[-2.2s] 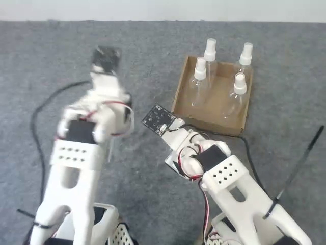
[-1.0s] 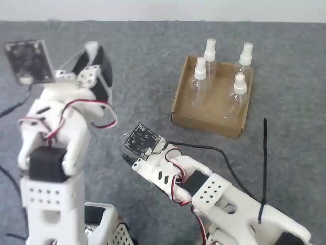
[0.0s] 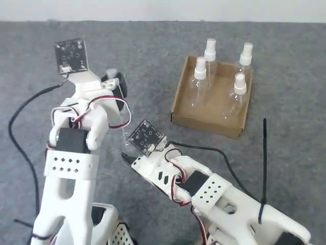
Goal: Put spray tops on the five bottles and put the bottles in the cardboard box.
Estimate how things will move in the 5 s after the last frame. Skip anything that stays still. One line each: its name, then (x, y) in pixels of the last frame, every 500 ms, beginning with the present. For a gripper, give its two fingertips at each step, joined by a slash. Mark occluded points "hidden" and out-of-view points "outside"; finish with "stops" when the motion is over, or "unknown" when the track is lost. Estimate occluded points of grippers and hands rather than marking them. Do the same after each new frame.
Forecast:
white spray top: (116, 86) (128, 99) (136, 107) (138, 107) (137, 109) (138, 111) (147, 107) (155, 97) (158, 73) (146, 83) (170, 92)
clear plastic bottle: (132, 145) (139, 140) (143, 136) (145, 134) (145, 134) (147, 135) (155, 131) (163, 122) (164, 101) (155, 109) (174, 114)
left gripper: (107, 75)/(120, 72) (120, 89)/(133, 88) (125, 95)/(141, 95) (121, 88)/(140, 90) (120, 83)/(137, 86) (125, 100)/(143, 103) (116, 107)/(133, 108) (113, 114)/(132, 116) (134, 119)/(161, 132) (136, 119)/(164, 137) (137, 120)/(166, 136)
right gripper: (122, 153)/(137, 136) (126, 149)/(142, 130) (129, 143)/(147, 124) (131, 137)/(150, 119) (132, 137)/(150, 120) (133, 137)/(152, 119) (140, 131)/(159, 115) (147, 120)/(167, 106) (148, 98)/(172, 85) (140, 109)/(162, 94) (158, 112)/(181, 100)

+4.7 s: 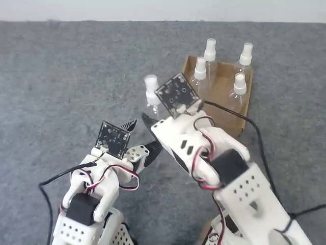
white spray top: (152, 90) (182, 92) (207, 81) (215, 79) (213, 83) (212, 87) (207, 89) (207, 89) (208, 90) (206, 92) (206, 93)
clear plastic bottle: (159, 114) (184, 113) (205, 102) (212, 99) (209, 102) (208, 105) (205, 106) (204, 106) (205, 106) (203, 108) (202, 108)
left gripper: (137, 119)/(165, 137) (137, 121)/(167, 136) (136, 121)/(149, 127) (134, 120)/(138, 122) (131, 119)/(134, 120) stops
right gripper: (142, 113)/(165, 99) (168, 112)/(191, 100) (192, 94)/(215, 88) (200, 90)/(222, 86) (198, 95)/(219, 91) (196, 99)/(217, 95) (193, 100)/(214, 96) (193, 101)/(214, 96) (195, 101)/(215, 97) (191, 103)/(212, 97) (190, 103)/(221, 95)

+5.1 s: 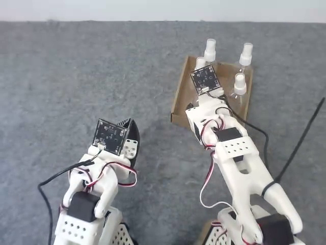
left gripper: (130, 118)/(133, 119) (130, 118)/(133, 119) (130, 118)/(133, 119) (120, 114)/(123, 114) (96, 112)/(99, 113) (81, 128)/(84, 128) (81, 142)/(85, 142) (84, 148)/(87, 148) stops
right gripper: (190, 103)/(223, 94) (190, 93)/(224, 85) (194, 90)/(226, 83) (211, 106)/(235, 101) (232, 133)/(243, 131) (237, 148)/(241, 147) (233, 157)/(237, 156) (231, 164)/(235, 163) (230, 168)/(234, 167) stops

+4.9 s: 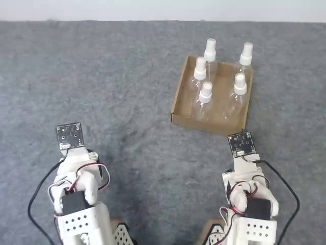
right gripper: (230, 168)/(234, 167) (237, 169)/(241, 168) (239, 169)/(243, 168) (239, 169)/(243, 168) (239, 169)/(243, 168) (239, 169)/(243, 168) (239, 169)/(243, 168) (241, 170)/(245, 169) (243, 170)/(248, 170) (246, 171)/(250, 171) (246, 171)/(250, 171)

